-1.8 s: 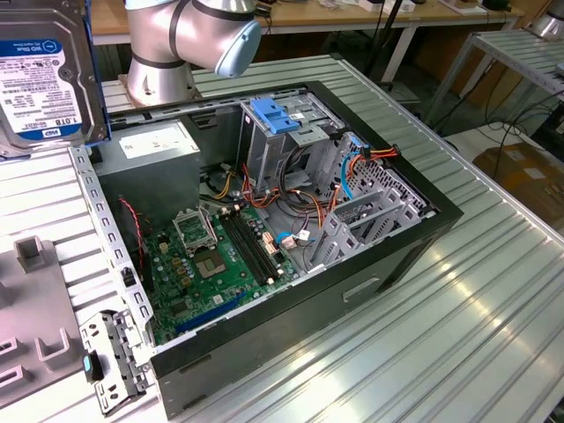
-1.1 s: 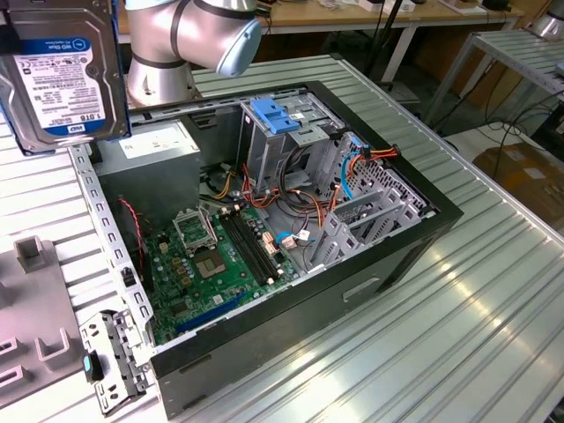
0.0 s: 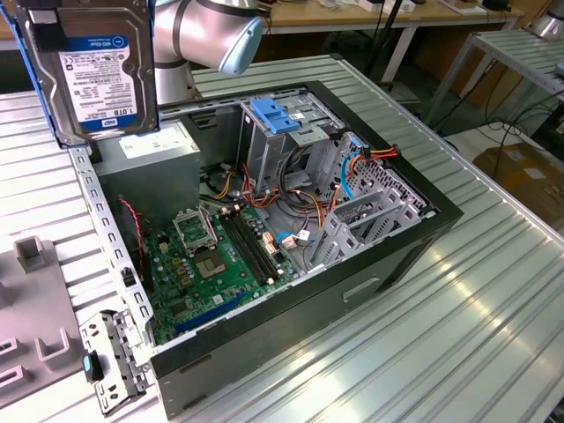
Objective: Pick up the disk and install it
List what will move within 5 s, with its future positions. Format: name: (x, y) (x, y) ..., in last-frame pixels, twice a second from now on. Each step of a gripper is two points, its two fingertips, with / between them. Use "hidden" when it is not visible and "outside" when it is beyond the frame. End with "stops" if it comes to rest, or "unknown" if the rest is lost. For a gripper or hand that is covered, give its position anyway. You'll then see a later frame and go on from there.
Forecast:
hard disk in blue caddy: (91, 65) (102, 65) (117, 64) (135, 64) (153, 64) (167, 65) (176, 66) (183, 68) (188, 70) stops
gripper: (47, 36)/(53, 51) (62, 35)/(68, 50) (78, 34)/(85, 48) (115, 35)/(123, 50) (124, 36)/(131, 50) (136, 36)/(144, 50) (145, 37)/(154, 51) (152, 40)/(160, 54) (158, 42)/(167, 56) stops

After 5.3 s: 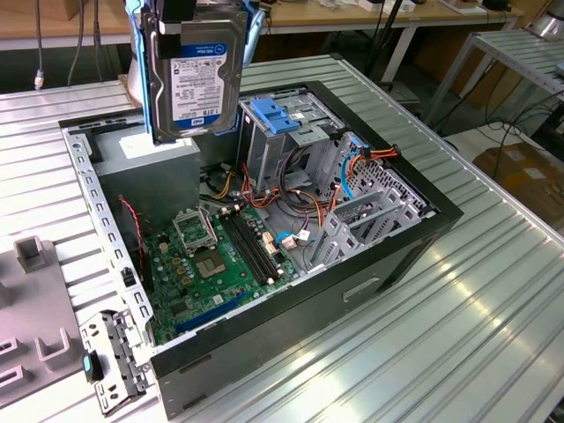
hard disk in blue caddy: (192, 71) (194, 73) (195, 75) (197, 77) (200, 80) (203, 84) (205, 87) (208, 91) (211, 94) (214, 99) (218, 103)
gripper: (160, 42)/(169, 56) (162, 44)/(170, 58) (163, 46)/(172, 60) (165, 49)/(174, 63) (168, 52)/(177, 67) (170, 55)/(179, 70) (172, 59)/(182, 74) (176, 63)/(185, 78) (179, 67)/(189, 83) (181, 70)/(192, 87) (185, 75)/(195, 91)

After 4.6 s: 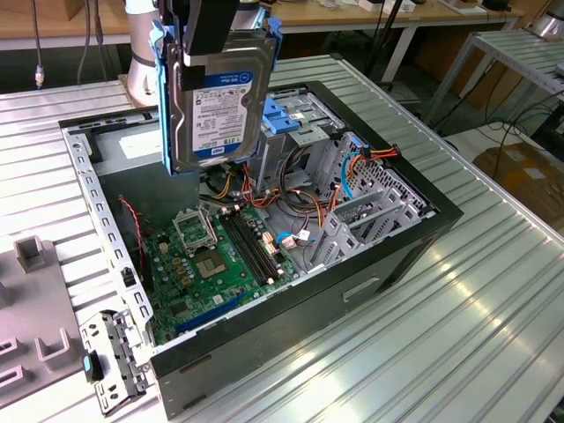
hard disk in blue caddy: (215, 100) (219, 104) (223, 108) (228, 111) (233, 114) (238, 117) (242, 118) (243, 118) (254, 117) (272, 115) (277, 117)
gripper: (182, 71)/(192, 88) (185, 75)/(196, 92) (189, 80)/(200, 97) (192, 84)/(203, 102) (198, 89)/(209, 107) (206, 90)/(217, 107) (209, 91)/(221, 108) (209, 91)/(221, 108) (220, 90)/(232, 107) (247, 89)/(260, 105) (250, 92)/(263, 109)

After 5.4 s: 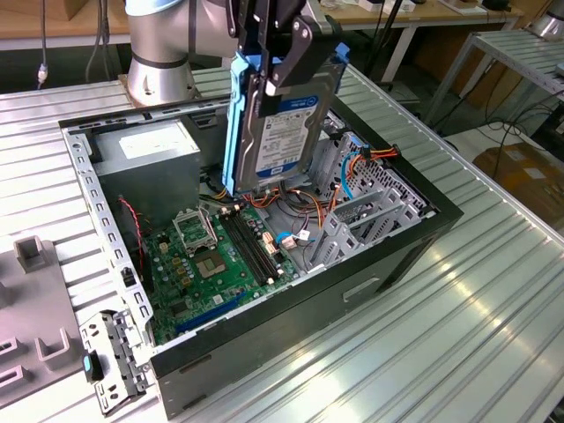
hard disk in blue caddy: (281, 122) (289, 129) (296, 133) (307, 132) (324, 129) (337, 130) (349, 133) (360, 134) (372, 133) (383, 132) (386, 135)
gripper: (254, 98)/(268, 114) (262, 105)/(277, 122) (269, 108)/(284, 125) (285, 107)/(301, 124) (303, 105)/(319, 121) (317, 106)/(334, 122) (330, 109)/(346, 125) (341, 111)/(358, 126) (358, 110)/(375, 125) (371, 108)/(388, 122) (374, 113)/(391, 127)

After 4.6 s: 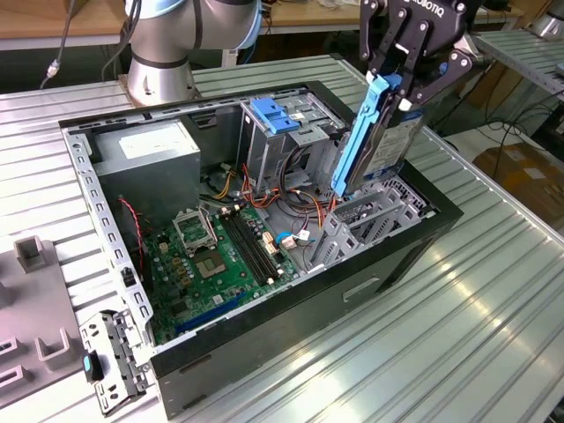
hard disk in blue caddy: (385, 131) (387, 136) (388, 140) (388, 143) (389, 146) (388, 149) (388, 151) (387, 154) (386, 157) (385, 160) (384, 161)
gripper: (373, 108)/(390, 123) (375, 114)/(392, 128) (376, 118)/(393, 133) (377, 121)/(394, 136) (378, 124)/(394, 138) (377, 126)/(393, 140) (378, 128)/(394, 143) (377, 131)/(393, 145) (377, 133)/(393, 148) (375, 136)/(391, 151) (374, 138)/(390, 152)

